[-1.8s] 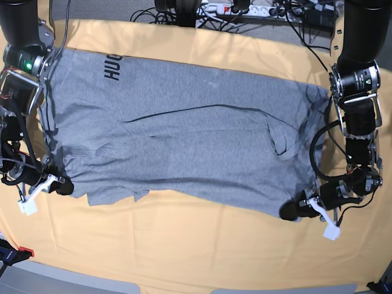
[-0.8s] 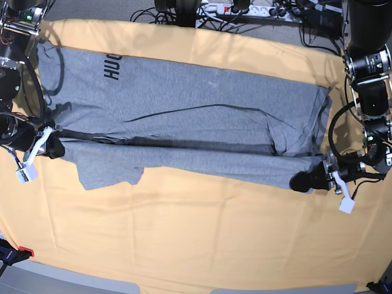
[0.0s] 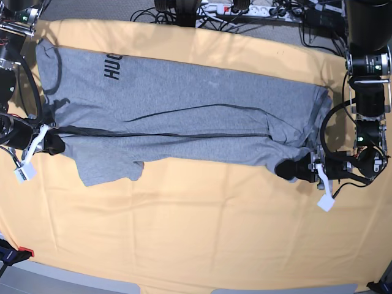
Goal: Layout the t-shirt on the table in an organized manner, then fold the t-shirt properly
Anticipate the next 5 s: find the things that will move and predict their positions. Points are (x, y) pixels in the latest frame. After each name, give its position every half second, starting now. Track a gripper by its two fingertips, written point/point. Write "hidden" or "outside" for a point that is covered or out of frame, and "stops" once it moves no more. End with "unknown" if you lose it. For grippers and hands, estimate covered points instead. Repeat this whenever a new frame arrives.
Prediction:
grey t-shirt: (173, 114) (172, 111) (171, 109) (171, 109) (171, 109) (172, 109) (172, 108) (174, 107) stops
robot's left gripper: (281, 172)/(280, 172) (297, 163)/(297, 163) (294, 139)/(293, 139) (296, 143)/(288, 143) (297, 143)/(288, 143) (297, 143)/(288, 143) (297, 144)/(288, 143) (297, 143)/(288, 143) (297, 144)/(288, 143) (306, 151)/(297, 151) (352, 165)/(344, 168)
robot's right gripper: (65, 152)/(64, 152) (66, 142)/(65, 143) (63, 143)/(62, 143) (61, 159)/(45, 166) (87, 166)/(72, 168) (105, 164)/(92, 164) (109, 173)/(109, 173) (121, 140)/(120, 141) (122, 97)/(121, 98) (105, 85)/(93, 96) (100, 98)/(87, 116)

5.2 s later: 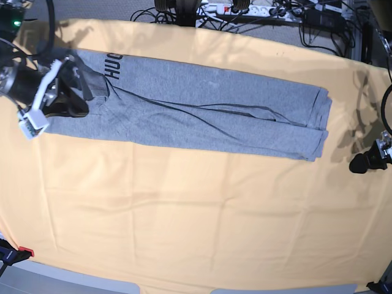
robot's left gripper: (359, 165)/(351, 168) (364, 167)/(357, 170) (364, 167)/(356, 170) (364, 167)/(356, 170) (359, 152)/(351, 155) (329, 129)/(323, 133) (302, 126)/(295, 127) (290, 126)/(282, 123) (317, 129)/(310, 127) (304, 127)/(297, 126) (294, 126)/(289, 124)
robot's right gripper: (89, 111)/(88, 112) (87, 120)/(86, 120) (121, 96)/(121, 97) (100, 102)/(99, 103) (102, 96)/(101, 97) stops

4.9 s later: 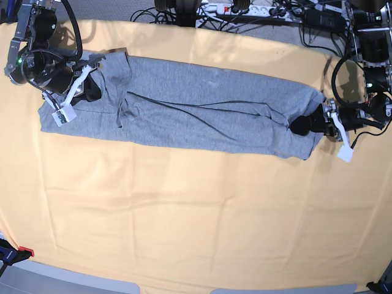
grey t-shirt: (174, 105) (176, 105) (176, 106) (166, 104) (151, 102) (141, 101) stops
robot's left gripper: (294, 125)/(288, 123) (305, 136)/(304, 135) (307, 136)/(305, 136) (269, 142)/(268, 140) (220, 127)/(219, 125) (195, 125)/(193, 122) (194, 141)/(181, 121) (241, 160)/(241, 160) (214, 117)/(213, 116) (170, 71)/(170, 70) (205, 134)/(204, 133)

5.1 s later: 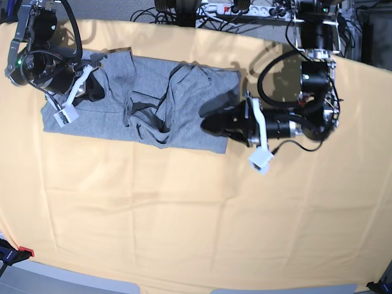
grey t-shirt: (138, 100) (138, 100) (138, 100) (138, 99) (138, 99) (138, 100) (138, 102) (138, 103) (138, 103) (139, 103) (112, 104)
robot's left gripper: (206, 126)/(206, 126) (206, 104)/(205, 104) (207, 93)/(207, 93) (175, 59)/(175, 59) (189, 102)/(189, 102) (204, 104)/(204, 104) (205, 108)/(205, 108) (206, 111)/(205, 110) (205, 111)/(205, 110) (217, 148)/(217, 147) (264, 150)/(264, 150)
robot's right gripper: (106, 99)/(105, 99) (105, 99)/(105, 100) (105, 99)/(105, 100) (106, 99)/(105, 100) (106, 99)/(105, 100) (105, 135)/(94, 143) (34, 111)/(16, 110) (52, 93)/(41, 91) (84, 93)/(74, 94) (81, 100)/(80, 100) (46, 112)/(44, 113)

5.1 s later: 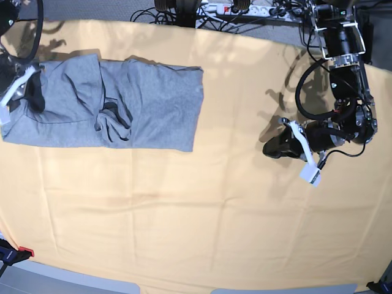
grey t-shirt: (105, 104) (137, 107) (165, 109) (185, 109) (189, 109) (187, 110) (184, 111) (181, 110) (179, 106) (176, 102) (177, 101)
robot's left gripper: (267, 151)/(266, 150) (270, 151)/(270, 150) (270, 150)/(270, 150) (275, 149)/(275, 149) (239, 135)/(239, 135) (190, 62)/(190, 62) (195, 82)/(195, 82) (226, 121)/(226, 121) (241, 161)/(240, 161) (285, 180)/(285, 180) (301, 172)/(301, 172)
robot's right gripper: (43, 112)/(40, 113) (118, 108)/(115, 110) (200, 113)/(198, 117) (222, 113)/(210, 150) (173, 171)/(172, 172) (165, 167)/(164, 168) (152, 141)/(151, 142) (157, 89)/(157, 90) (96, 109)/(96, 110) (129, 88)/(129, 89) (132, 67)/(131, 68)

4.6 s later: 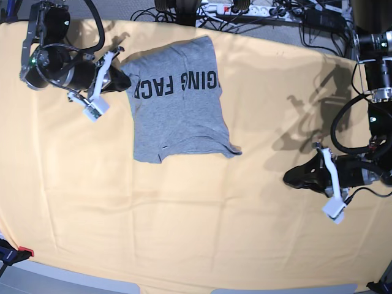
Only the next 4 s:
robot's left gripper: (288, 179)/(288, 179) (301, 170)/(300, 169) (300, 167)/(300, 167) (300, 167)/(300, 167) (300, 167)/(300, 167) (300, 167)/(300, 167) (285, 110)/(285, 110) outside outside
robot's right gripper: (133, 86)/(132, 87) (133, 65)/(133, 65) (138, 39)/(138, 40) (117, 82)/(116, 82) (150, 59)/(149, 60) (130, 75)/(129, 76) (90, 59)/(90, 60) outside outside

